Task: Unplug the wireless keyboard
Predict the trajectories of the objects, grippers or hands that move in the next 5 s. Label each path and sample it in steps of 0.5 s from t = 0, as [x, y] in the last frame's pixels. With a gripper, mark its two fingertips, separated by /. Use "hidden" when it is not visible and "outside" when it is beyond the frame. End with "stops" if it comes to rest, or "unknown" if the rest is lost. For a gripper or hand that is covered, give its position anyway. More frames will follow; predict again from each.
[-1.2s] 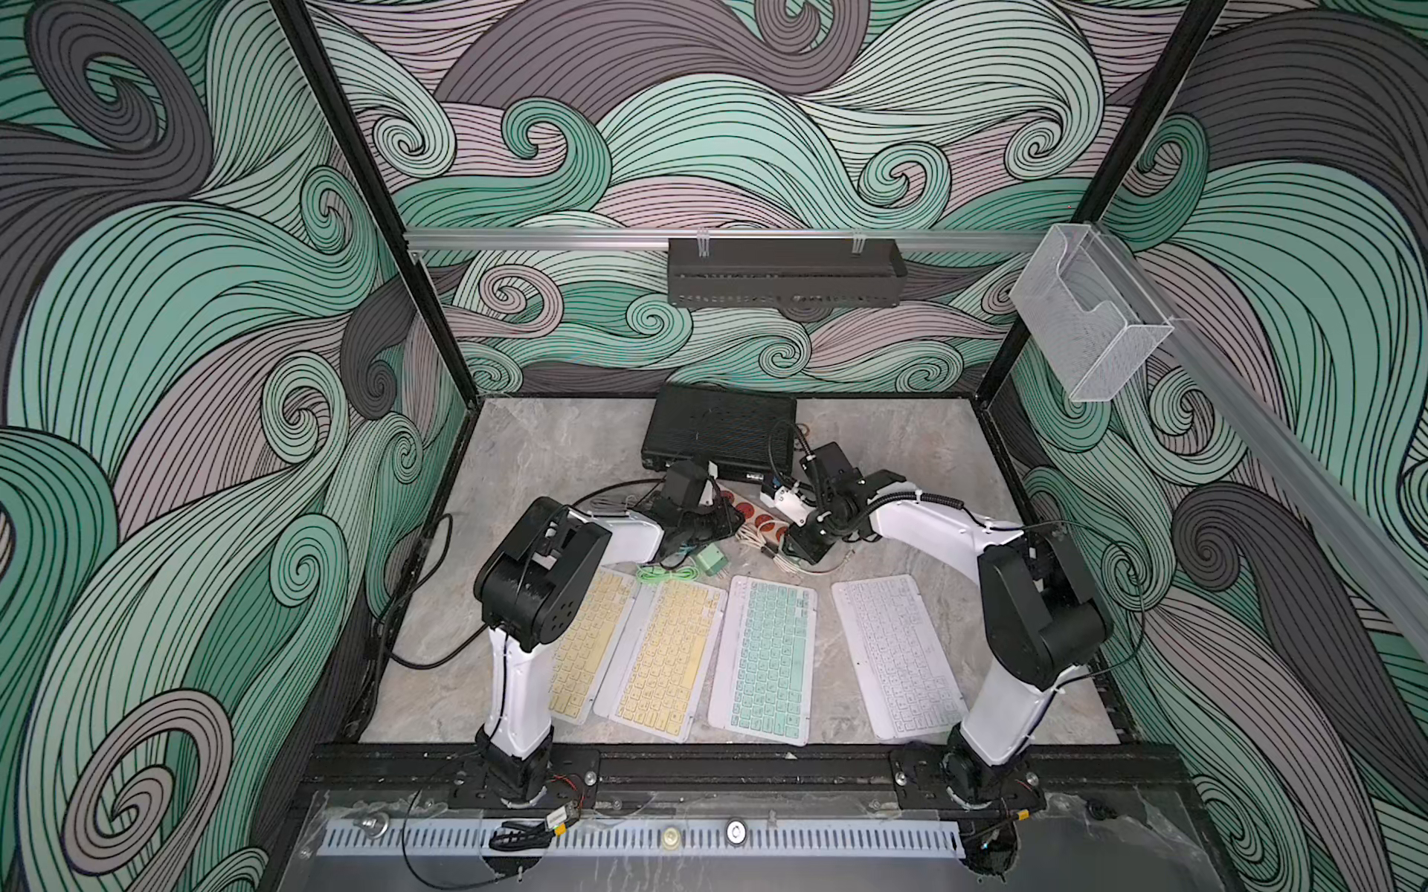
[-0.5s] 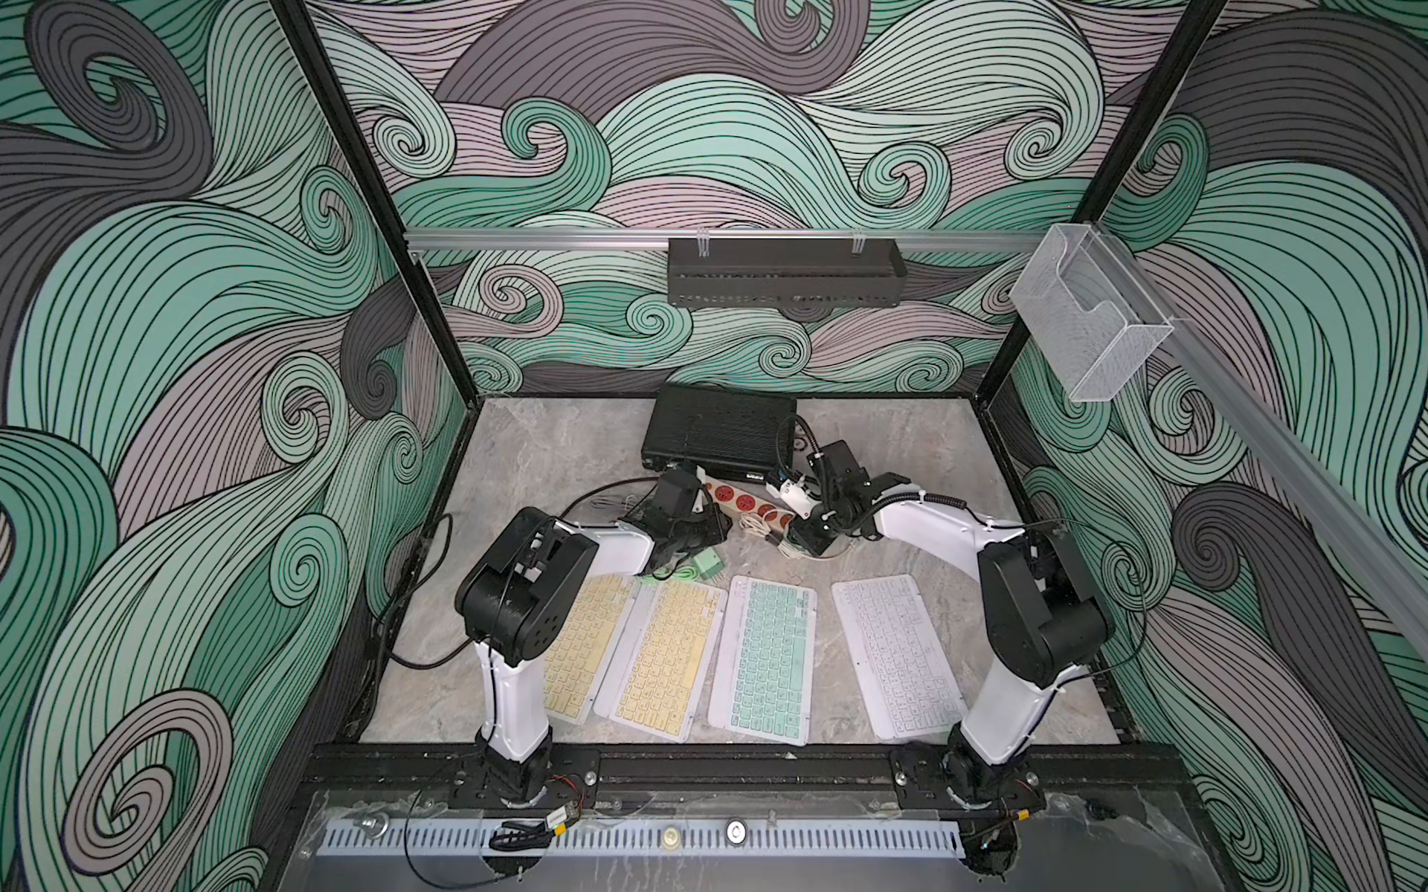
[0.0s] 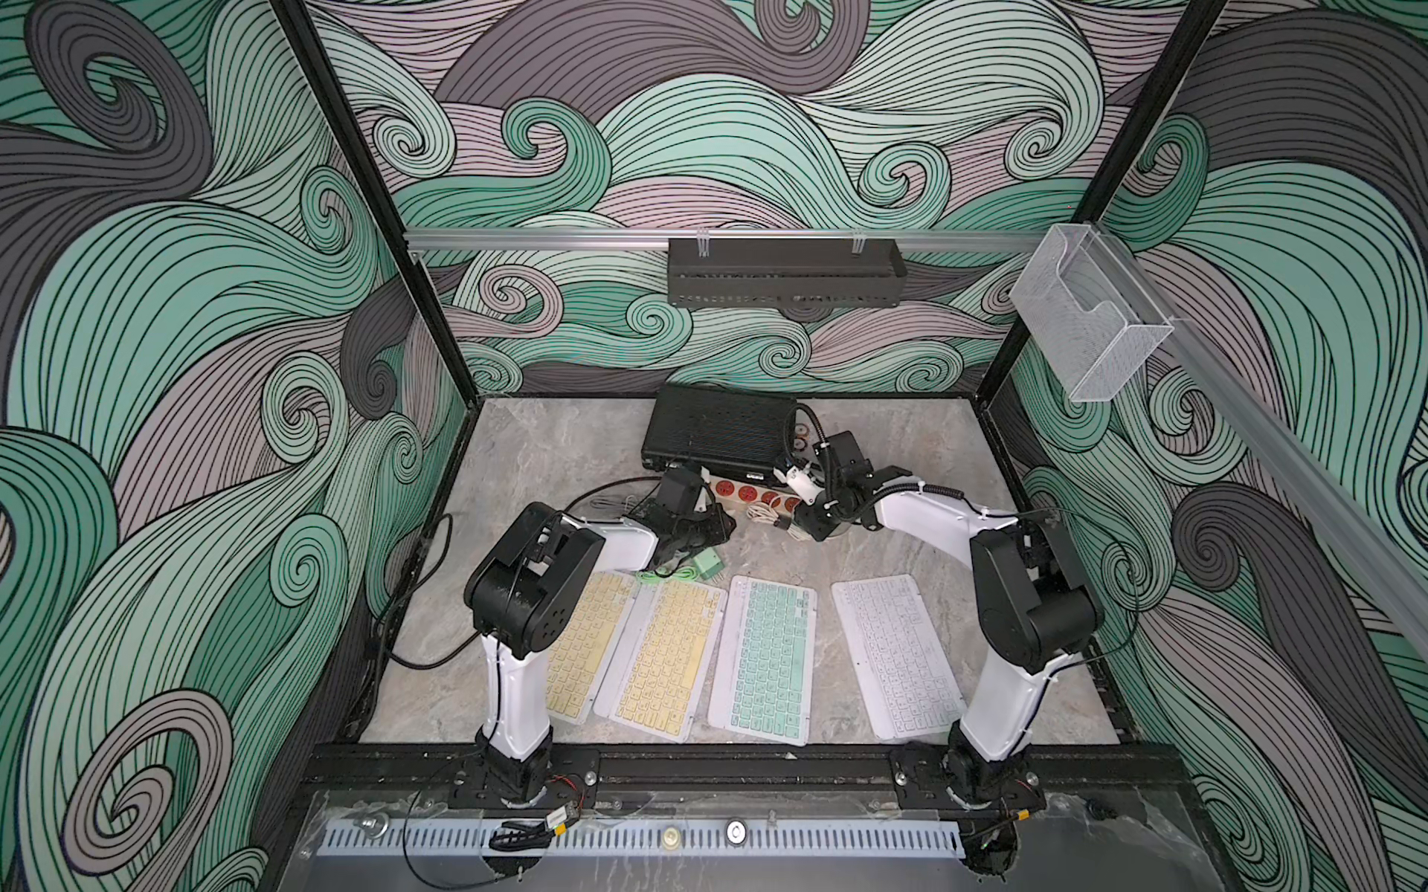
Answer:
green charger plug: [806, 529] [826, 529] hidden [832, 504] stops
bundled white cable: [781, 522] [797, 517] [798, 519] [812, 531] stops
robot's left gripper: [729, 526]/[736, 524] [730, 527]/[736, 525] [719, 524]/[726, 523] [600, 487]/[632, 479] [467, 550]/[516, 524] [506, 534]/[555, 521] [513, 521]/[564, 511] stops
robot's right gripper: [800, 519]/[809, 511] [821, 519]/[831, 514] [825, 522]/[845, 514] [852, 524]/[900, 509] [875, 532]/[927, 527] [884, 510]/[936, 510] stops

